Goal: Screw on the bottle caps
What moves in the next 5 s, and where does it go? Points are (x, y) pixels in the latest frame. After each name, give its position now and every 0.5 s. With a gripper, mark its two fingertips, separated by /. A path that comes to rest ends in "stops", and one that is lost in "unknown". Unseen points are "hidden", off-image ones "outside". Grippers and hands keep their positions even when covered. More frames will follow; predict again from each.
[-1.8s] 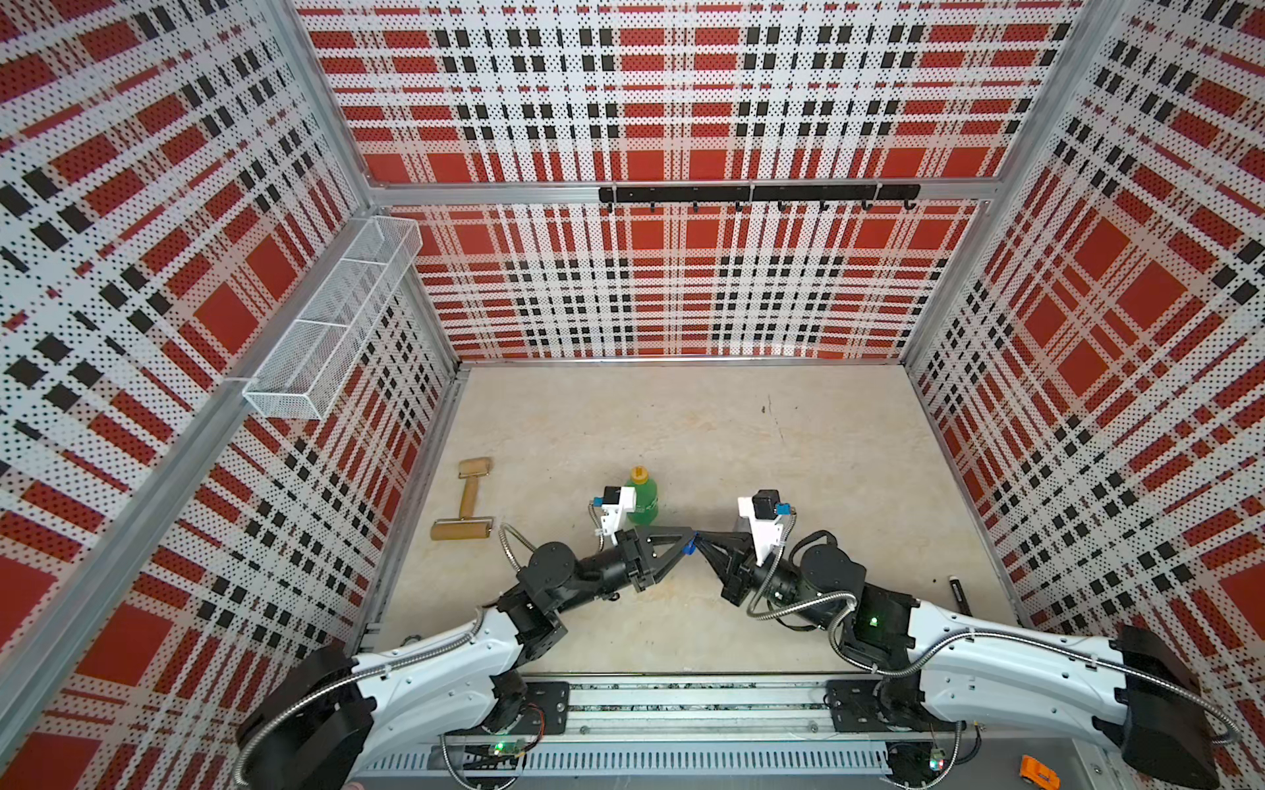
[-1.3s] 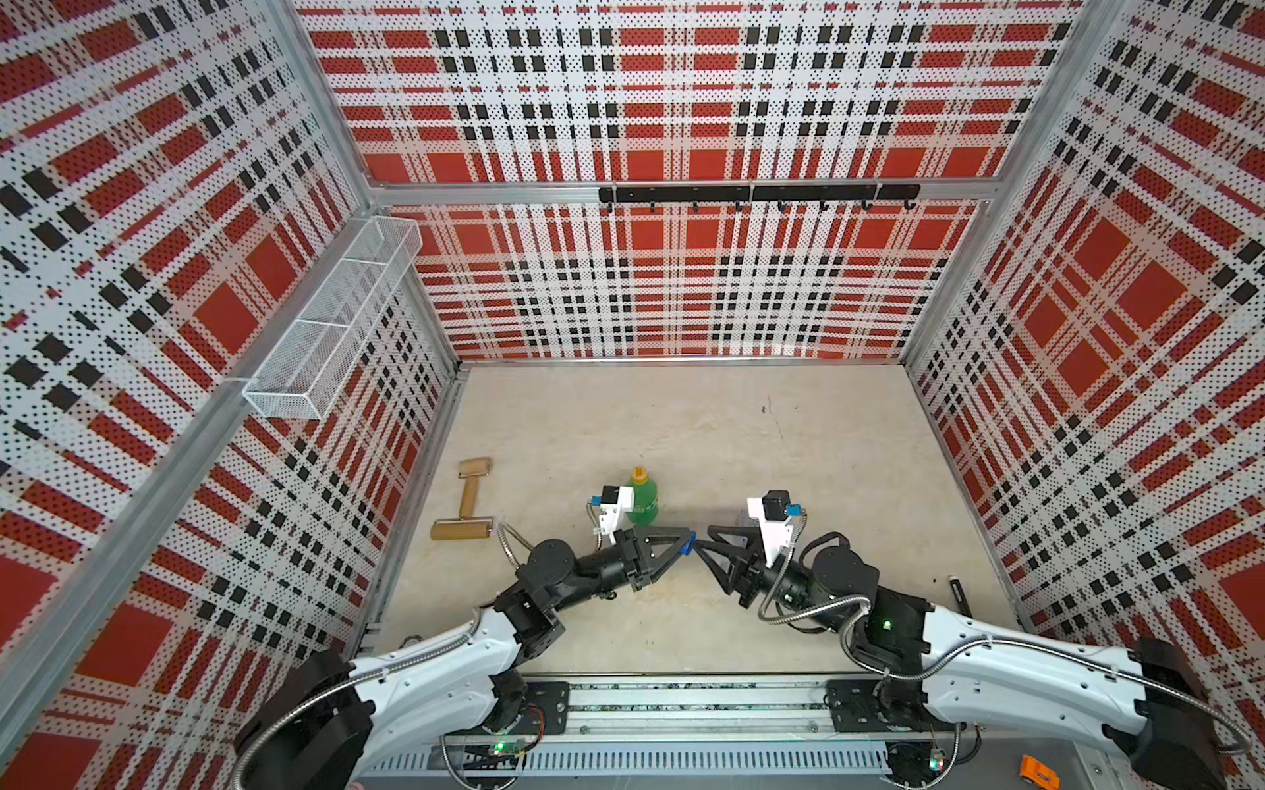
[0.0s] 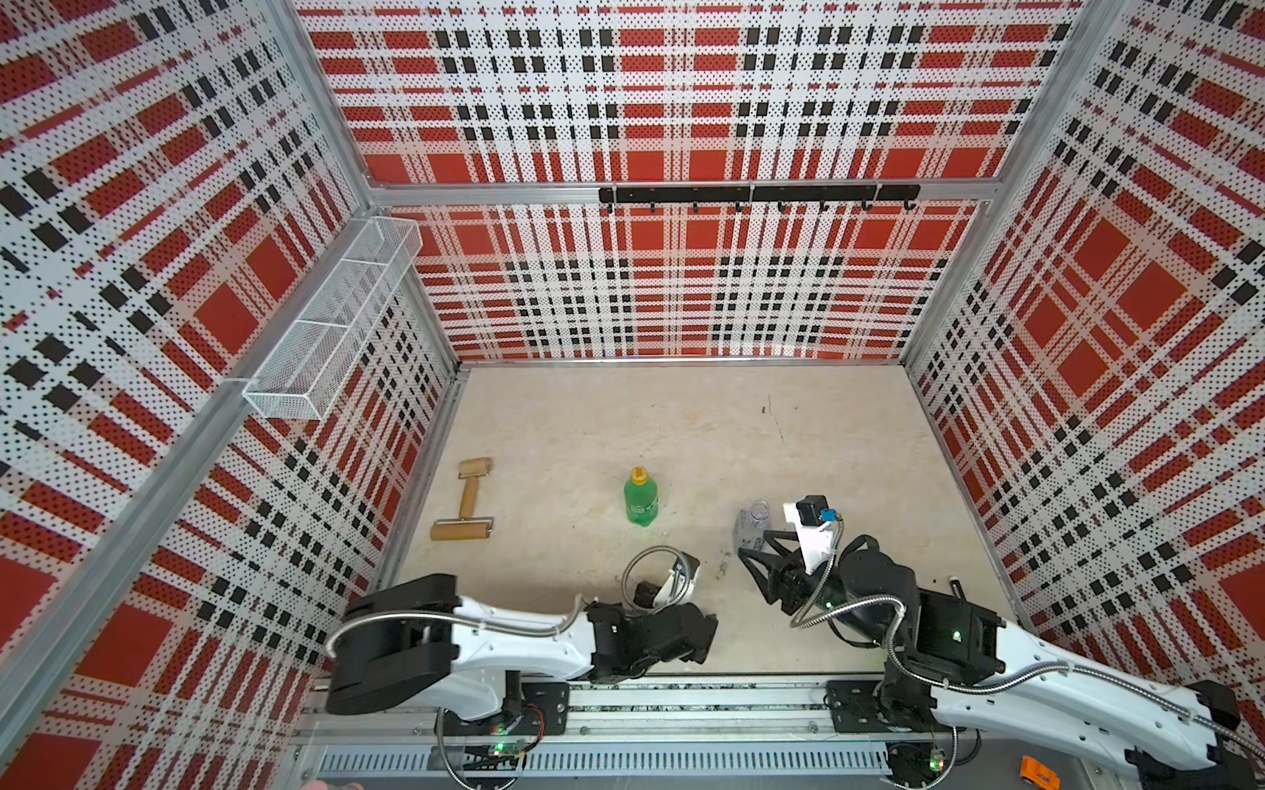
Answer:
robot's left gripper: (667, 590)/(713, 617) (587, 500)/(639, 507) (530, 488)/(590, 492) (525, 488)/(585, 492) (528, 488)/(586, 492) (529, 488)/(588, 493) (551, 490)/(606, 502) (641, 528)/(678, 574) (699, 539)/(725, 586) (721, 510)/(744, 556) (733, 507)/(752, 553)
robot's right gripper: (739, 551)/(763, 535) (699, 627)/(721, 602) (675, 641)/(697, 616) (683, 632)/(704, 611) (684, 624)/(700, 607) (683, 624)/(695, 611) (688, 598)/(702, 584) (758, 532)/(775, 521) (784, 521)/(802, 511) stops

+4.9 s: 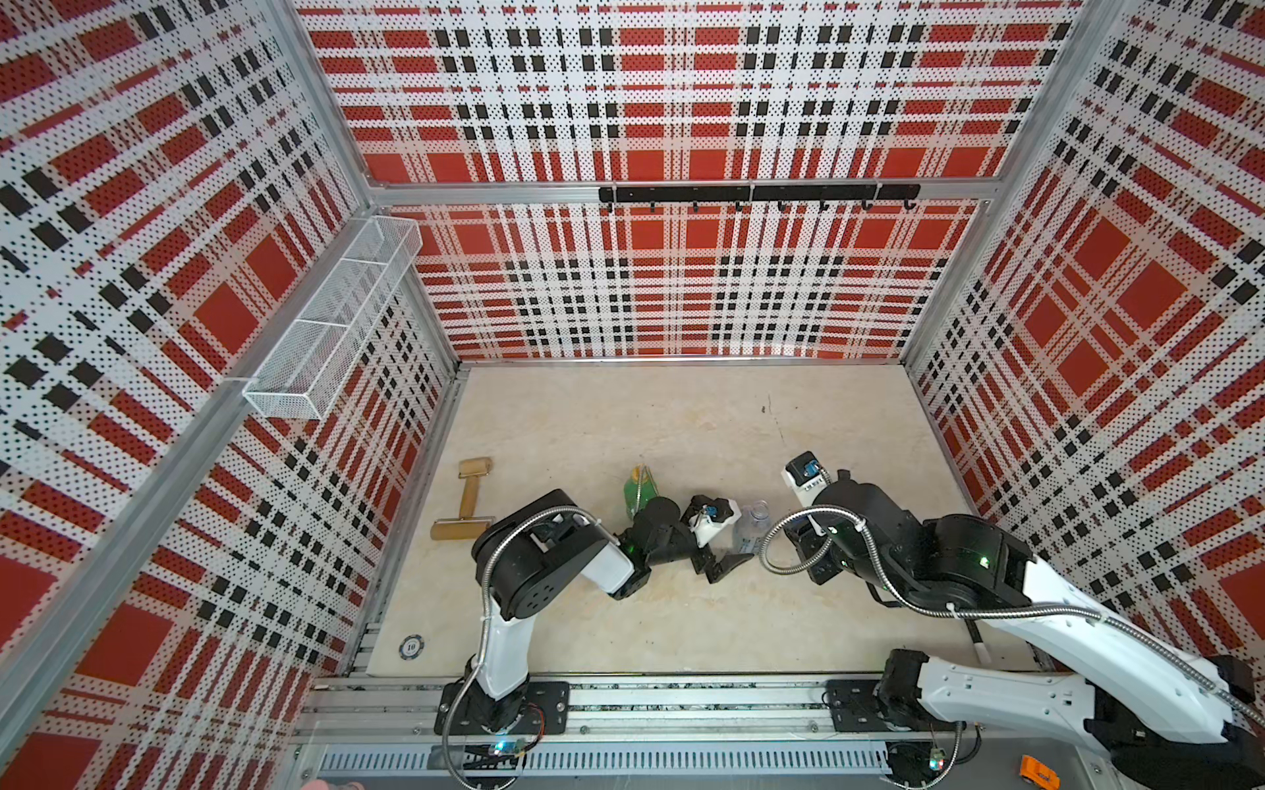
clear plastic bottle: (751, 527) (751, 527) (751, 526) (752, 529) (755, 542) (757, 556) (764, 570) (769, 581) stops
robot's left gripper: (731, 508)/(751, 554) (734, 513)/(751, 557) (740, 515)/(755, 551) (746, 517)/(759, 547) (745, 515)/(758, 541) (748, 542)/(763, 572) (759, 555)/(774, 587) stops
robot's right gripper: (787, 528)/(804, 518) (786, 529)/(803, 518) (785, 531)/(802, 520) (784, 534)/(801, 523) (785, 533)/(802, 522) (783, 533)/(799, 522) (788, 559)/(803, 547) (787, 567)/(802, 555) stops

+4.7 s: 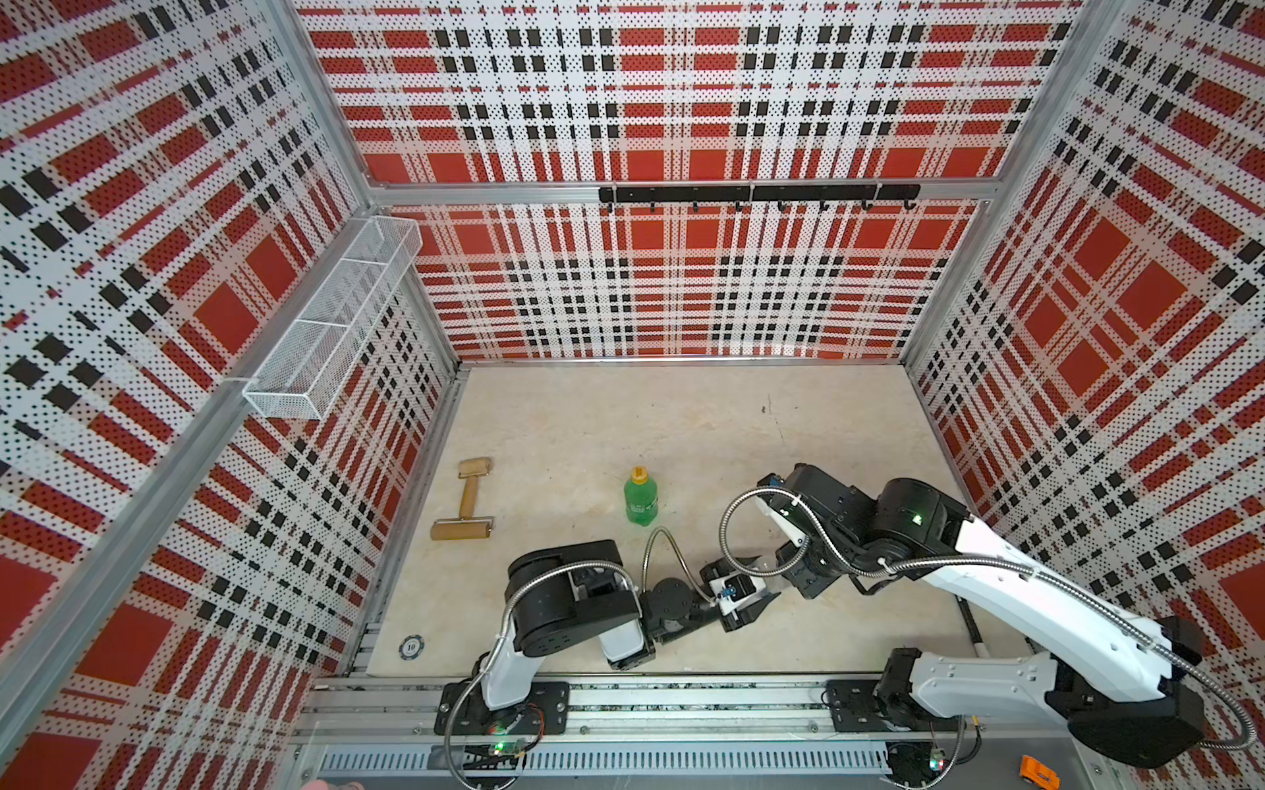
robot's right gripper: (782, 570)/(798, 558) (781, 569)/(797, 556) (782, 567)/(799, 554) (783, 565)/(801, 552) (783, 565)/(803, 550) (778, 562)/(807, 541) (794, 549)/(828, 527) (799, 562)/(833, 541) (795, 557)/(829, 538) (797, 561)/(830, 542) (797, 550)/(827, 529)

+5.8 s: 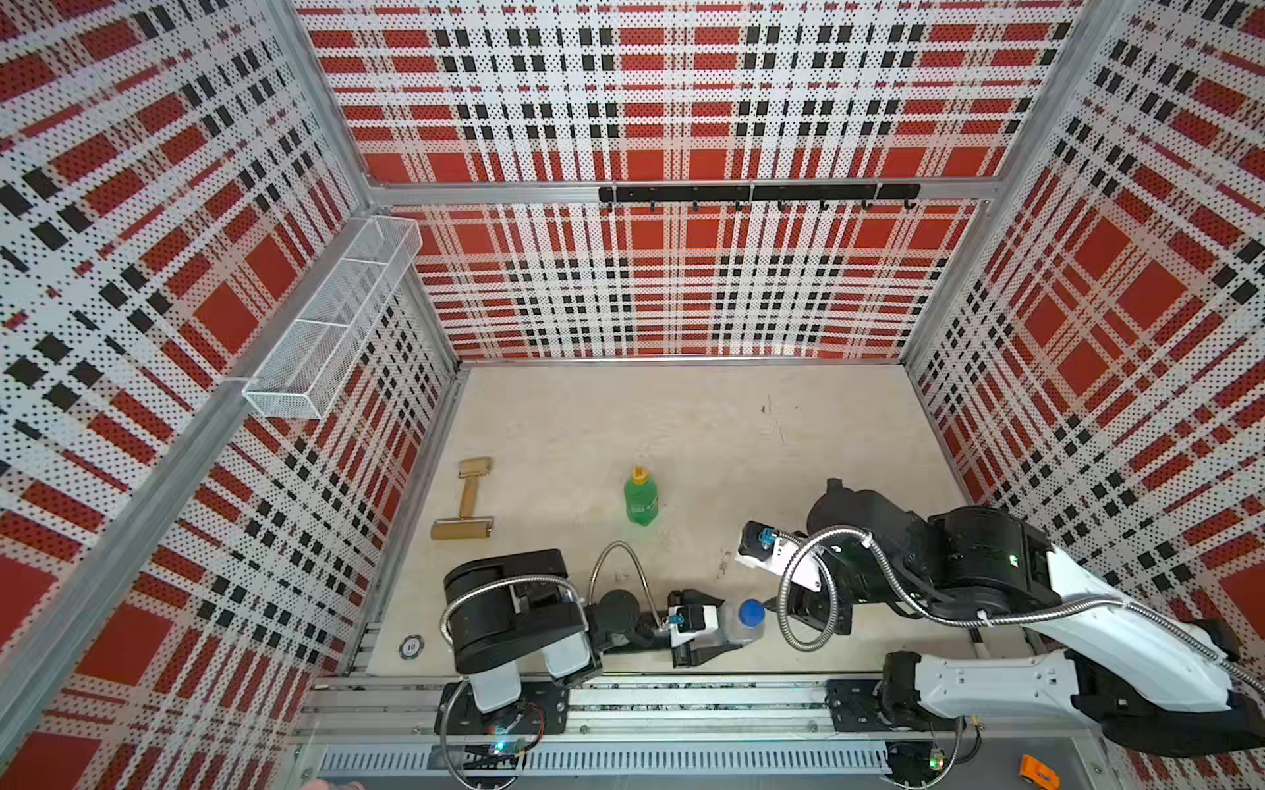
robot's right gripper: (765, 607)/(771, 567) (762, 622)/(755, 581) (760, 639)/(746, 601) (753, 643)/(739, 609) (749, 641)/(737, 612) (743, 641)/(734, 613) (735, 632)/(727, 599) (734, 640)/(723, 598) (753, 634)/(743, 592) (744, 630)/(734, 587) (735, 628)/(725, 586)

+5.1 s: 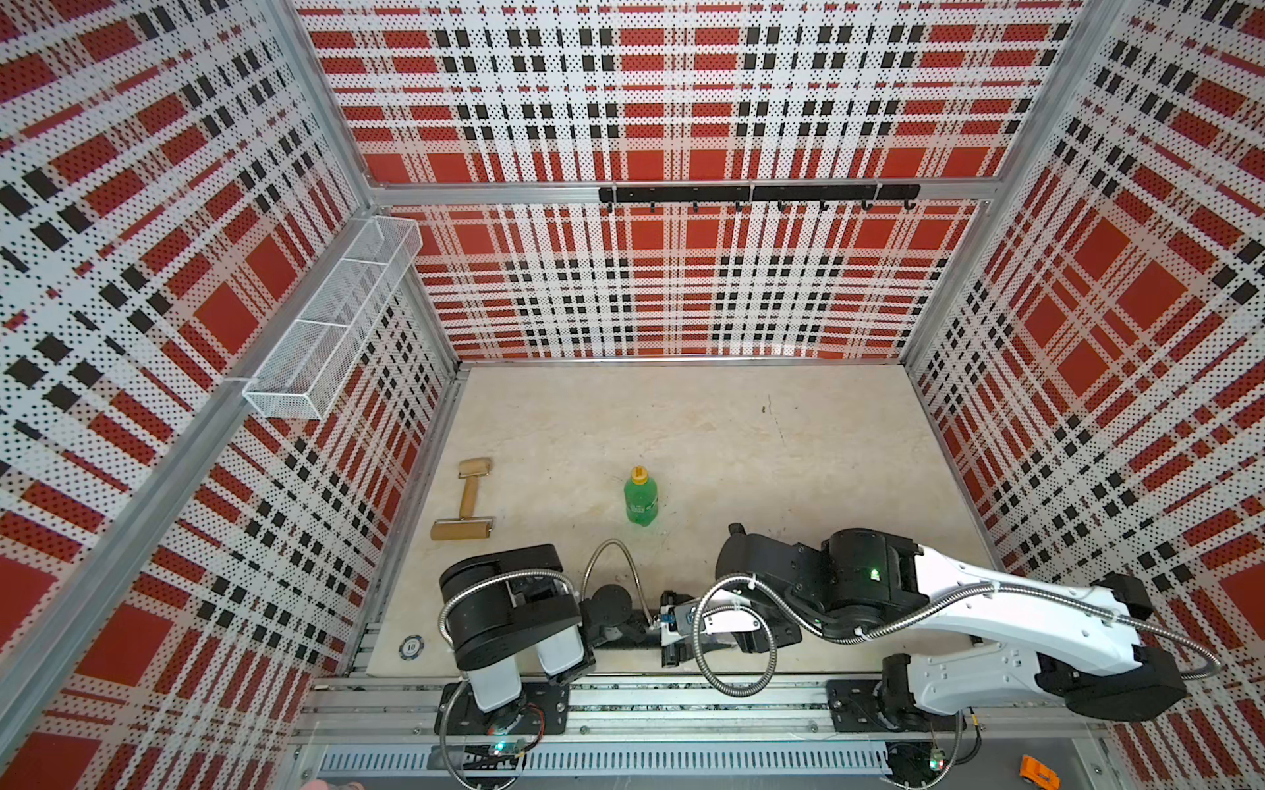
robot's right gripper: (733, 627)/(724, 585) (718, 612)/(711, 572) (752, 626)/(740, 586) (752, 637)/(736, 603) (750, 632)/(738, 608) (741, 639)/(736, 614) (732, 640)/(738, 618) (721, 633)/(735, 591) (736, 637)/(732, 593) (744, 653)/(730, 616) (738, 650)/(727, 627)

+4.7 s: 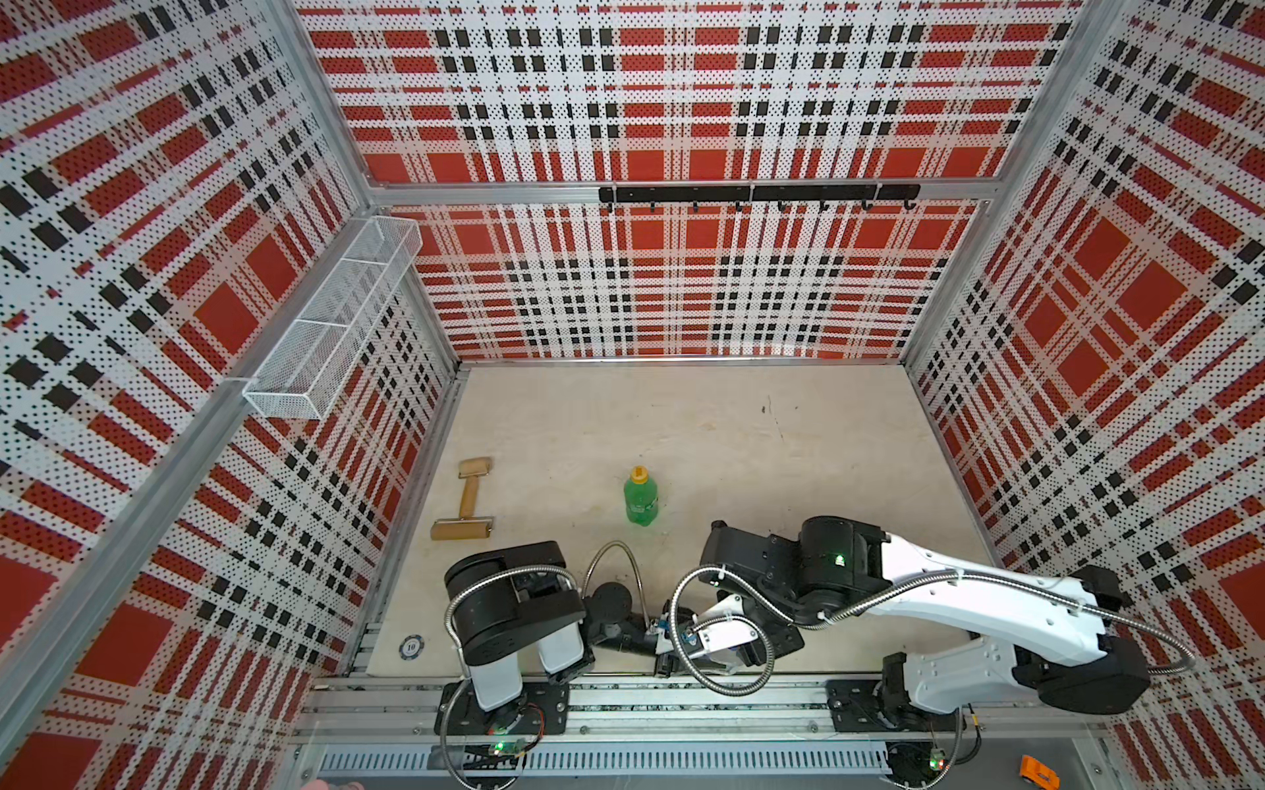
robot's left gripper: (725, 636)/(723, 665) (724, 633)/(722, 661) (712, 619)/(714, 645) (715, 609)/(718, 636) (722, 615)/(723, 643) (722, 626)/(722, 654) (721, 625)/(721, 652) (716, 614)/(718, 640) (719, 603)/(723, 629) (722, 617)/(723, 644) (723, 621)/(723, 648)
robot's right gripper: (740, 654)/(726, 620) (736, 646)/(727, 623) (720, 633)/(725, 611) (705, 628)/(723, 599) (720, 642)/(723, 600) (735, 644)/(728, 611) (730, 637)/(726, 613) (717, 622)/(727, 602) (719, 605)/(737, 576) (719, 636)/(724, 594) (721, 640)/(720, 607)

